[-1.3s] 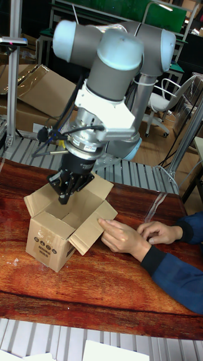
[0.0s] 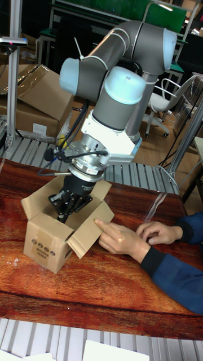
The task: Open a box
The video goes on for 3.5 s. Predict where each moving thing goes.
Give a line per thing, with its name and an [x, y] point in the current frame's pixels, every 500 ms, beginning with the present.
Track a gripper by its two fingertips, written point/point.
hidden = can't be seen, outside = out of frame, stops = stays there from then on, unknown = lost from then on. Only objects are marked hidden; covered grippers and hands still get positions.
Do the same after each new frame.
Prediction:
brown cardboard box: [65, 224] [65, 223] [65, 223] [65, 223] [64, 223] [65, 223] [66, 220] [68, 218]
black robot gripper: [60, 224]/[62, 222] [50, 217]/[52, 215] [41, 215]/[43, 213] [36, 224]/[38, 222] [38, 233]/[40, 232] [41, 236]/[43, 234] [45, 229]/[47, 227] [49, 223]/[51, 221]

